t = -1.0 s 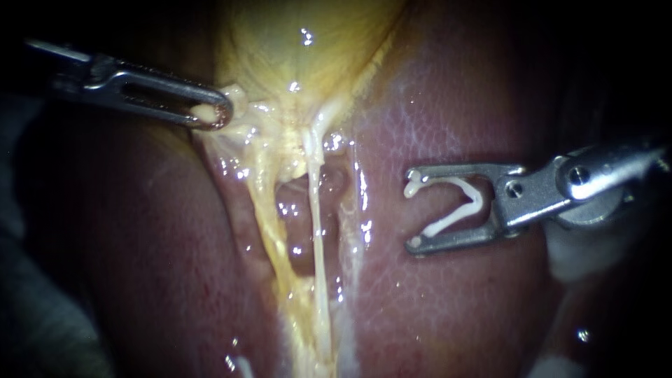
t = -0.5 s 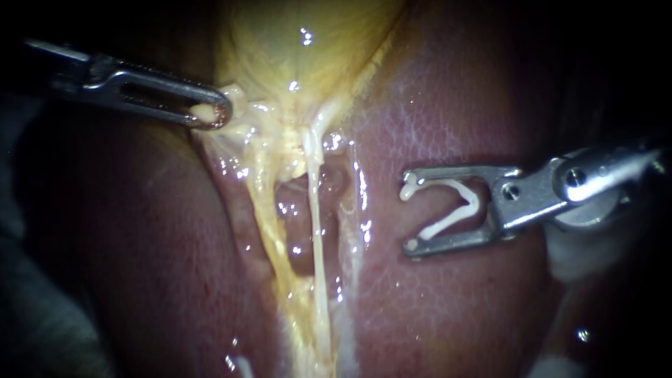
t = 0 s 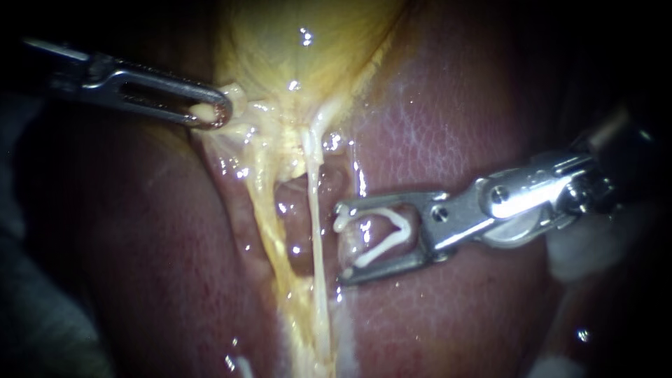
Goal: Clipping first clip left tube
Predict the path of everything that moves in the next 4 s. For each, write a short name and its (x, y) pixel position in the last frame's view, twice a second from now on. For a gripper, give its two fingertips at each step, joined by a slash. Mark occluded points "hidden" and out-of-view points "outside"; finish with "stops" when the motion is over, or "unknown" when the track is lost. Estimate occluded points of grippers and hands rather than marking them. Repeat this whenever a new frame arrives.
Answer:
white surgical clip: (374, 238) (343, 252) (332, 259) (311, 258) (287, 263) (273, 289) (268, 302) (266, 298) (265, 295)
right gripper: (337, 209)/(340, 278) (307, 227)/(311, 290) (295, 235)/(299, 293) (276, 233)/(279, 290) (253, 236)/(253, 293) (238, 264)/(239, 323) (232, 283)/(234, 331) (230, 288)/(229, 317) (228, 291)/(226, 308)

